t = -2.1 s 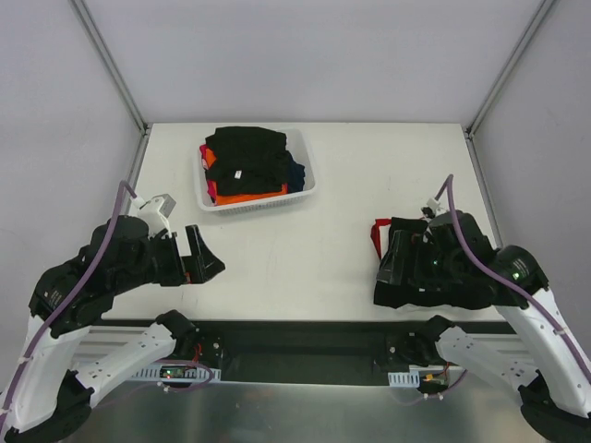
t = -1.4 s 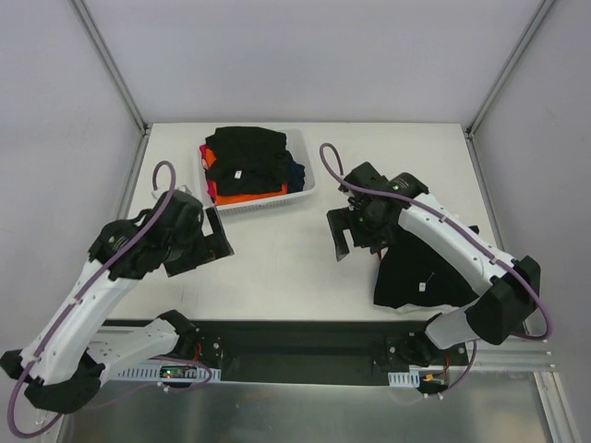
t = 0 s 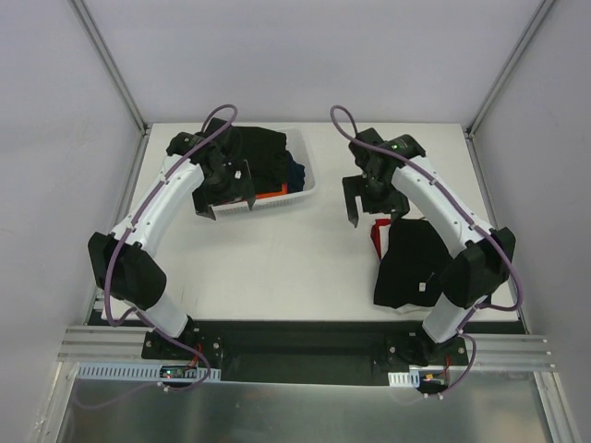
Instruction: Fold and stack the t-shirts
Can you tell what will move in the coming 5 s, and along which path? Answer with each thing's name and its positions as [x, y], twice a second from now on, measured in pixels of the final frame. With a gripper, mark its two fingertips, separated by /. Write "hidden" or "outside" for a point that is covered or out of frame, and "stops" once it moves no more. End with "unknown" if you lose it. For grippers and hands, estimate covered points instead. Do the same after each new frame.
black-topped stack of folded t-shirts: [431, 263] [431, 263] [431, 263] [431, 263] [430, 263] [423, 262] [421, 261] [427, 262] [439, 264] [451, 266] [461, 264]
robot's left gripper: [217, 216]/[251, 207] [222, 182]/[257, 172] [239, 198]/[240, 198] [243, 201]/[244, 201] [245, 200]/[246, 200] [241, 202]/[242, 202] [239, 204]/[240, 204] stops
robot's right gripper: [357, 225]/[391, 220] [377, 208]/[406, 205] [411, 234]/[411, 234] [427, 255]/[427, 255] [406, 254]/[406, 254] [392, 254]/[392, 254] [391, 254]/[391, 254] [405, 256]/[405, 256] [427, 263]/[427, 263] [430, 265]/[430, 265] [439, 261]/[439, 261]

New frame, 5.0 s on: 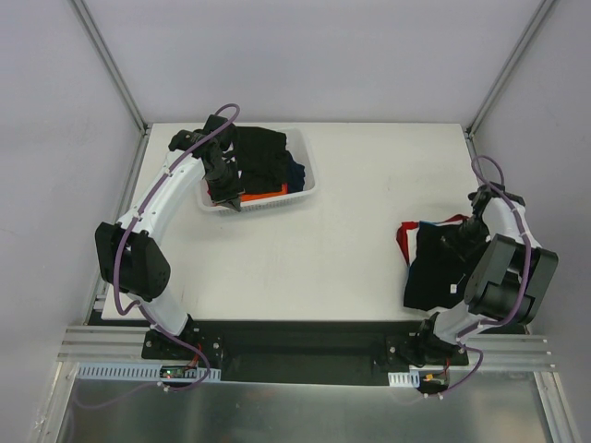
white plastic basket: [256, 171] [256, 171] [256, 171] [256, 171] [256, 171] [256, 171] [256, 171] [252, 170] [243, 174] [229, 188] [209, 196]
black-topped stack of folded t-shirts: [461, 264] [472, 266] [481, 268] stops
black t-shirt with white tag: [248, 161] [248, 161] [248, 161] [248, 161] [248, 161] [248, 161] [248, 161] [245, 161] [235, 165] [218, 180] [200, 187]
orange t-shirt: [247, 176] [247, 176] [247, 176] [247, 176] [247, 176] [247, 176] [247, 176] [244, 176] [235, 180] [221, 196] [201, 204]
robot's left gripper: [240, 208]/[240, 207] [240, 208]/[240, 208] [240, 207]/[241, 207] [240, 206]/[241, 206] [241, 204]/[242, 204] [241, 203]/[242, 203] [222, 197]/[253, 188] [215, 182]/[216, 181] [208, 187]/[209, 186] [187, 207]/[187, 207] [158, 202]/[159, 202]
robot's right gripper: [439, 261]/[439, 261] [450, 263]/[450, 263] [459, 262]/[459, 262] [461, 262]/[461, 262] [472, 246]/[473, 248] [442, 225]/[449, 234] [386, 214]/[407, 228] [348, 217]/[369, 224] [345, 220]/[365, 227] [338, 221]/[357, 227] [337, 222]/[357, 227]

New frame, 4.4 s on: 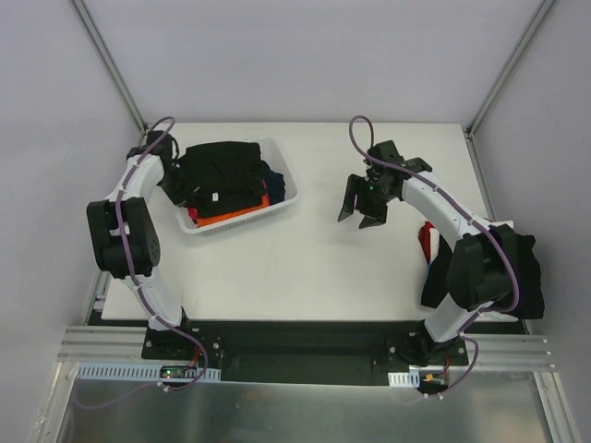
white plastic basket: [235, 186] [214, 194] [194, 202] [182, 210] [194, 217] [218, 215] [225, 219] stops
black t-shirt with white tag: [223, 178] [204, 186] [186, 193] [174, 201] [186, 210] [213, 210] [220, 215] [218, 212] [217, 211] [215, 215] [219, 216]
orange t-shirt: [226, 194] [206, 202] [186, 209] [174, 218] [188, 228] [213, 227] [226, 230] stops
robot's left gripper: [197, 207]/[197, 207] [164, 201]/[164, 201] [153, 218]/[153, 217] [146, 236]/[147, 236] [179, 247]/[179, 247] [214, 248]/[214, 248] [239, 254]/[240, 253] [240, 214]/[241, 214] [237, 211]/[238, 210] [213, 225]/[241, 217] [238, 182]/[238, 182]
robot's right gripper: [340, 220]/[359, 226] [337, 221]/[357, 227] [336, 222]/[356, 228] [338, 225]/[338, 225] [281, 230]/[281, 230] [273, 225]/[273, 225] [289, 211]/[289, 211] [304, 223]/[304, 223] [309, 227]/[309, 227] [305, 228]/[305, 228] [307, 240]/[307, 240]

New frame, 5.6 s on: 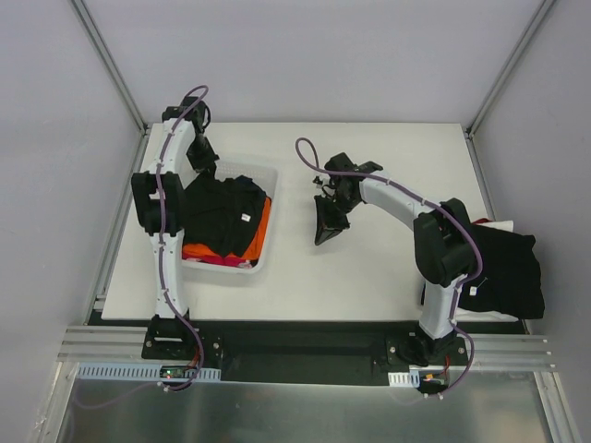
white plastic basket: [224, 213] [197, 201] [185, 199] [184, 198] [183, 198] [178, 196] [172, 196] [168, 197] [164, 194] [162, 188] [166, 176]
black t-shirt with white tag: [220, 213] [191, 203] [183, 200] [184, 197] [180, 199] [177, 197] [169, 197] [163, 198] [159, 194] [158, 188] [161, 176]
orange t-shirt: [225, 226] [206, 211] [196, 206] [195, 206] [193, 205] [188, 204] [178, 204] [171, 207] [167, 203] [163, 196] [167, 185]
robot's left gripper: [211, 178]/[211, 178] [162, 183]/[163, 183] [166, 178]/[166, 177] [228, 188]/[229, 187] [215, 233]/[215, 233] [201, 235]/[202, 234] [182, 239]/[182, 239] [165, 245]/[166, 245] [157, 241]/[157, 241] [153, 227]/[153, 226] [151, 210]/[151, 210]

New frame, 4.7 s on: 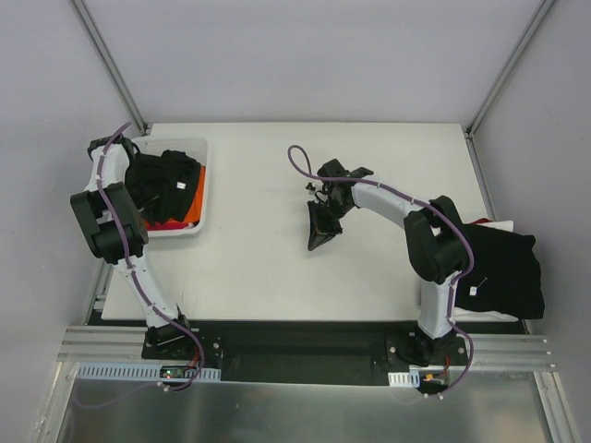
white plastic basket: [162, 187] [170, 165] [176, 151] [177, 150] [174, 151] [170, 153] [161, 153] [149, 155] [140, 157] [140, 161] [152, 168]
black t-shirt with white tag: [158, 187] [165, 165] [171, 150] [172, 149] [168, 150] [165, 150] [153, 151] [140, 152] [131, 153] [135, 159] [147, 164]
orange t-shirt: [163, 196] [170, 175] [175, 160] [177, 159] [174, 161] [170, 163] [161, 165] [149, 167] [139, 167] [139, 172] [152, 177]
robot's left gripper: [152, 224]/[152, 224] [154, 195]/[154, 194] [176, 192]/[176, 192] [173, 193]/[173, 192] [163, 195]/[164, 195] [186, 167]/[215, 151] [245, 201]/[245, 201] [219, 188]/[219, 188] [210, 192]/[223, 187] [183, 172]/[212, 157] [178, 185]/[206, 171]
robot's right gripper: [310, 249]/[310, 249] [314, 256]/[314, 256] [315, 255]/[315, 255] [317, 259]/[317, 259] [321, 262]/[321, 262] [316, 259]/[316, 259] [316, 261]/[316, 261] [318, 262]/[318, 262] [317, 261]/[317, 261] [311, 256]/[311, 256] [309, 257]/[309, 257]

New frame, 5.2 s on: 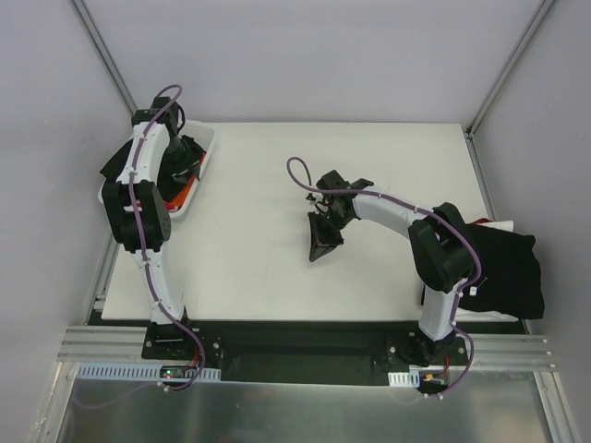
white plastic basket: [158, 171] [158, 171] [146, 168] [142, 168] [140, 171] [147, 172] stops
black t-shirt with white tag: [152, 166] [152, 166] [141, 164] [137, 165] [132, 169] stops
orange t-shirt: [158, 180] [158, 180] [146, 179] [142, 180] [140, 182] [148, 183] stops
robot's left gripper: [188, 184]/[196, 180] [191, 182]/[192, 182] [175, 184]/[176, 184] [172, 184]/[173, 183] [161, 187]/[179, 171] [143, 173]/[170, 153] [113, 210]/[139, 190] [117, 205]/[118, 203] [114, 196]/[137, 179] [126, 201]/[150, 185] [127, 197]/[142, 188]
robot's right gripper: [311, 259]/[311, 259] [314, 262]/[314, 262] [319, 266]/[319, 266] [320, 267]/[320, 267] [320, 267]/[320, 267] [308, 253]/[308, 253] [306, 266]/[306, 266] [282, 276]/[282, 276] [283, 264]/[283, 264] [287, 268]/[287, 268] [294, 263]/[294, 263]

